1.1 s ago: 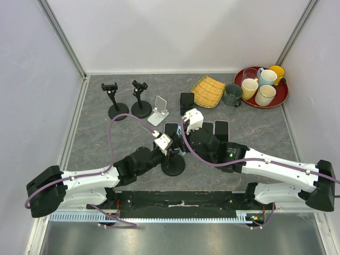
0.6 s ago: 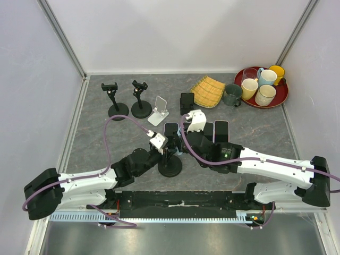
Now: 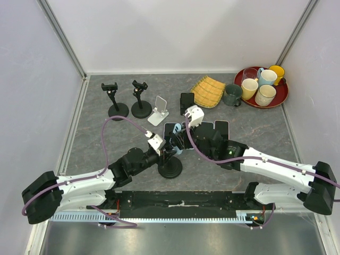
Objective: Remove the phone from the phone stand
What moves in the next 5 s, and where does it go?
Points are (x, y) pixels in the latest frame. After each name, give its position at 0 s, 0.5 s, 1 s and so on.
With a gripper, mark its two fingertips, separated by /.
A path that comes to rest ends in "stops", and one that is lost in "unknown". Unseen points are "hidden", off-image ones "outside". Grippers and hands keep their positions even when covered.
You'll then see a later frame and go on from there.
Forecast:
light blue phone: (177, 139) (176, 138) (176, 141) (177, 138) (178, 138) (177, 138) (182, 139) (197, 137) (218, 132) (241, 132) (243, 132)
black round-base phone stand: (171, 158) (171, 157) (170, 159) (170, 158) (171, 158) (171, 159) (169, 162) (161, 163) (151, 155) (148, 155) (147, 156)
robot's left gripper: (175, 149)/(176, 151) (174, 149)/(176, 151) (172, 150)/(174, 152) (173, 148)/(175, 150) (174, 148)/(176, 150) (176, 149)/(178, 151) (172, 155)/(174, 157) (165, 152)/(167, 154) (151, 143)/(154, 144) (147, 143)/(149, 144) (146, 144)/(148, 144)
robot's right gripper: (178, 132)/(179, 131) (172, 129)/(174, 128) (177, 134)/(186, 129) (176, 134)/(185, 131) (177, 132)/(180, 131) (175, 129)/(177, 128) (175, 134)/(176, 133) (190, 131)/(191, 130) (218, 120)/(220, 119) (245, 121)/(247, 121) (245, 122)/(247, 122)

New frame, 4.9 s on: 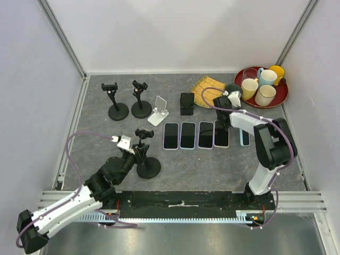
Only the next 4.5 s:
black round-base phone stand: (147, 156) (147, 156) (147, 155) (139, 146) (129, 122) stops
robot's left gripper: (146, 144)/(148, 144) (146, 143)/(148, 144) (146, 143)/(148, 144) (136, 134)/(139, 134) (124, 111)/(127, 110) (125, 107)/(131, 107) (117, 111)/(131, 109) (89, 115)/(107, 114) (84, 119)/(105, 119) (77, 121)/(97, 118)
robot's right gripper: (245, 122)/(247, 122) (236, 126)/(243, 125) (230, 124)/(243, 124) (231, 104)/(249, 109) (239, 105)/(257, 109) (239, 107)/(257, 110) (245, 108)/(265, 111) (260, 110)/(283, 116) (262, 114)/(285, 121) (261, 116)/(283, 123)

